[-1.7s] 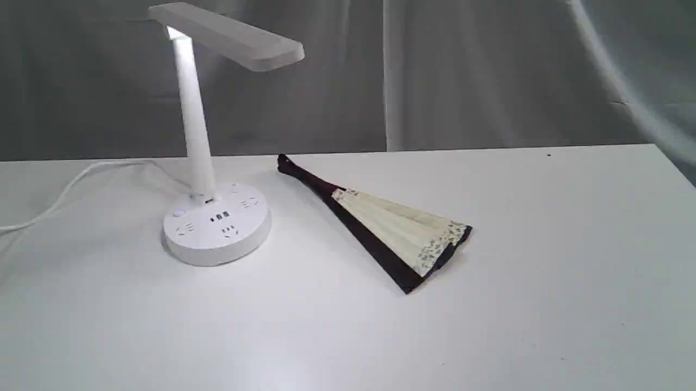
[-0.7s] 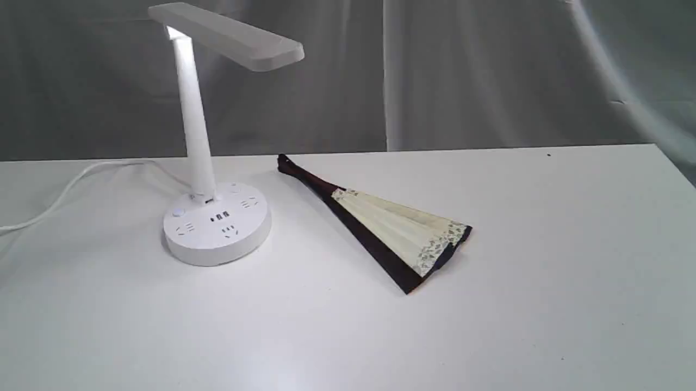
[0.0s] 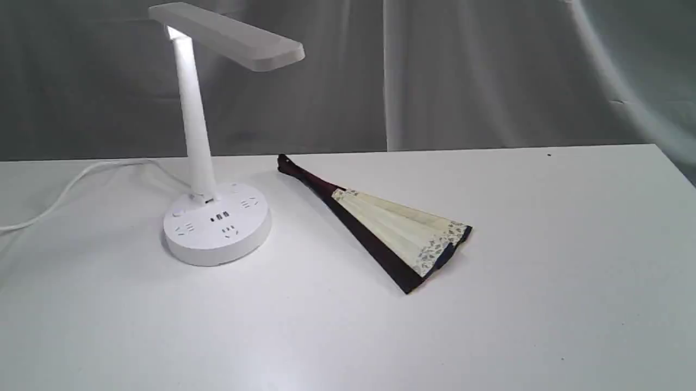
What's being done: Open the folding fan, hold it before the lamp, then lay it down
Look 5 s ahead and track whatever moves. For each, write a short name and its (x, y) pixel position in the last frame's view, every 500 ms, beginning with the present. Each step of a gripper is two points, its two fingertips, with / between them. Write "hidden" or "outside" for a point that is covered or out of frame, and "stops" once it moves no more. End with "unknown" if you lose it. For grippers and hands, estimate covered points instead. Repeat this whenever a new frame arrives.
robot's left gripper: outside outside outside outside (4, 264)/(15, 263) (40, 305)/(40, 305) (104, 343)/(104, 343) (124, 327)/(124, 327) (128, 325)/(128, 325) stops
robot's right gripper: outside outside outside outside (610, 225)/(637, 227) (528, 217)/(560, 216) (445, 219)/(476, 214) (431, 225)/(458, 218) (396, 241)/(425, 228) (395, 244)/(428, 229) (416, 269)/(438, 254)

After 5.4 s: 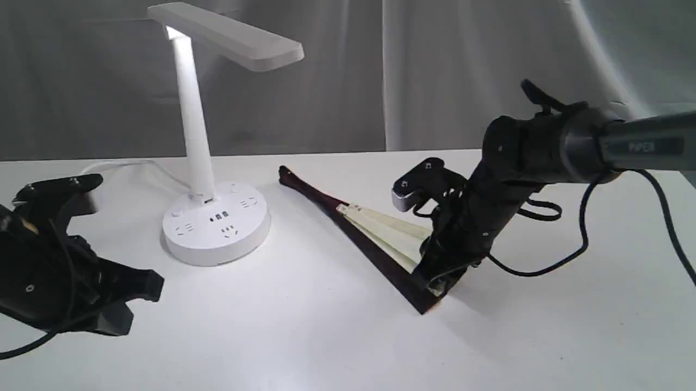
folding paper fan: (393, 243) (432, 285) (450, 303) (438, 287) (430, 277) (426, 270) (424, 267) (424, 267) (423, 267) (421, 268) (425, 273)
robot's right gripper: (427, 289)/(442, 273) (480, 333)/(488, 313) (537, 337)/(529, 313) (518, 272)/(505, 250) (504, 261)/(491, 235) (503, 265)/(494, 232) (475, 251)/(503, 235) (413, 231)/(458, 253) (446, 213)/(492, 238) (439, 235)/(485, 256) (440, 245)/(487, 257)

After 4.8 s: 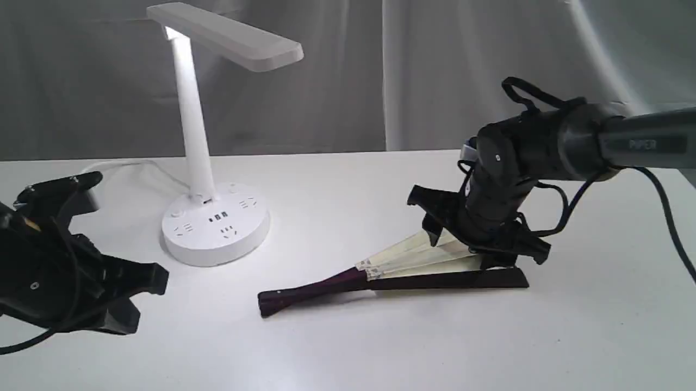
folding paper fan: (420, 268) (434, 281) (434, 281) (434, 281) (434, 281) (434, 281) (434, 281) (433, 280) (425, 275) (417, 269) (414, 262)
robot's right gripper: (434, 243)/(479, 265) (447, 238)/(492, 233) (459, 217)/(505, 208) (431, 234)/(481, 244) (434, 271)/(478, 299) (441, 272)/(471, 313) (459, 279)/(489, 320) (439, 270)/(462, 310) (435, 264)/(451, 289) (437, 268)/(445, 279) (428, 237)/(430, 242)

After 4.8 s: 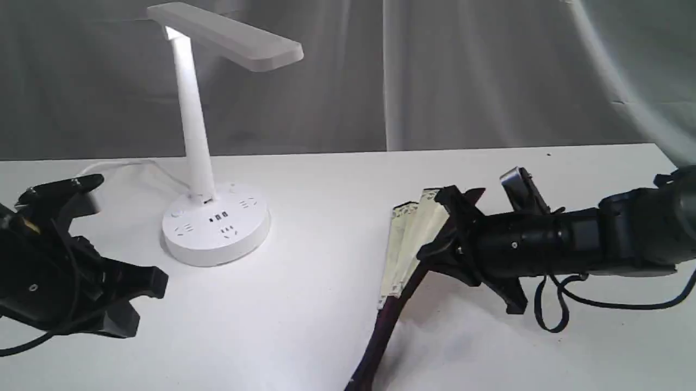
folding paper fan: (412, 265) (417, 257) (421, 248) (421, 248) (421, 249) (421, 249) (422, 250) (413, 254) (402, 259) (387, 264) (380, 266)
robot's left gripper: (137, 326)/(137, 326) (154, 302)/(156, 302) (198, 294)/(209, 297) (251, 276)/(251, 276) (215, 250)/(215, 250) (253, 241)/(253, 241) (250, 221)/(270, 221) (297, 238)/(323, 199) (346, 241)/(353, 195) (353, 239)/(355, 193) (355, 232)/(358, 197)
robot's right gripper: (423, 256)/(426, 261) (435, 215)/(437, 220) (440, 226)/(441, 231) (439, 234)/(441, 239) (439, 234)/(441, 239) (440, 234)/(441, 238) (440, 234)/(441, 239) (440, 237)/(441, 242) (422, 244)/(423, 249) (403, 253)/(405, 258) (396, 256)/(398, 260)

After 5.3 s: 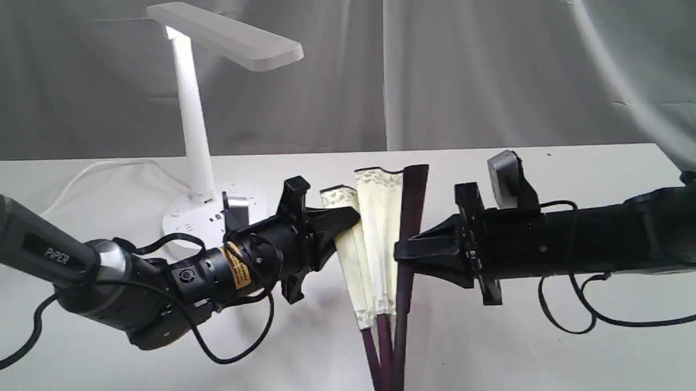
folding paper fan: (380, 264) (377, 257) (380, 262) (393, 253) (396, 251) (400, 249) (412, 233) (423, 217) (432, 201) (442, 186) (424, 176)
robot's left gripper: (356, 222)/(357, 213) (353, 204)/(353, 202) (353, 208)/(353, 207) (354, 208)/(354, 207) (351, 203)/(351, 202) (348, 200)/(348, 199) (337, 188)/(337, 187) (328, 159)/(328, 158) (319, 148)/(319, 147) (307, 147)/(307, 145) (254, 167)/(254, 166)
robot's right gripper: (395, 255)/(397, 260) (393, 245)/(396, 252) (391, 216)/(399, 243) (393, 193)/(401, 215) (400, 200)/(404, 210) (403, 198)/(406, 203) (450, 181)/(452, 186) (497, 163)/(498, 168) (547, 150)/(546, 156) (558, 149)/(558, 155) (558, 150)/(558, 155)

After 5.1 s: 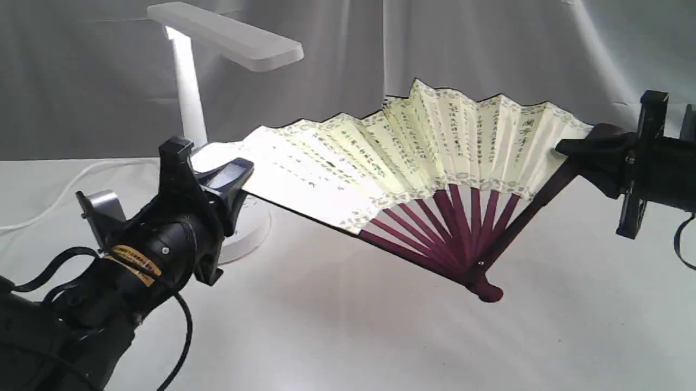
folding paper fan: (419, 174) (411, 181) (414, 177) (411, 172) (414, 163) (421, 152) (428, 152) (400, 156) (360, 153) (318, 141) (301, 142)
robot's left gripper: (247, 166)/(247, 165) (235, 190)/(235, 188) (229, 197)/(228, 195) (224, 196)/(224, 195) (221, 177)/(221, 176) (225, 176)/(224, 174) (233, 179)/(233, 177) (202, 189)/(202, 187) (169, 202)/(169, 200) (105, 193)/(104, 191) (84, 207)/(83, 205)
robot's right gripper: (559, 149)/(558, 155) (557, 150)/(557, 156) (582, 149)/(581, 155) (582, 148)/(582, 154) (605, 145)/(604, 151) (622, 145)/(620, 151) (636, 151)/(635, 157) (629, 154)/(628, 160) (627, 153)/(625, 160) (588, 128)/(586, 134) (586, 120)/(585, 127)

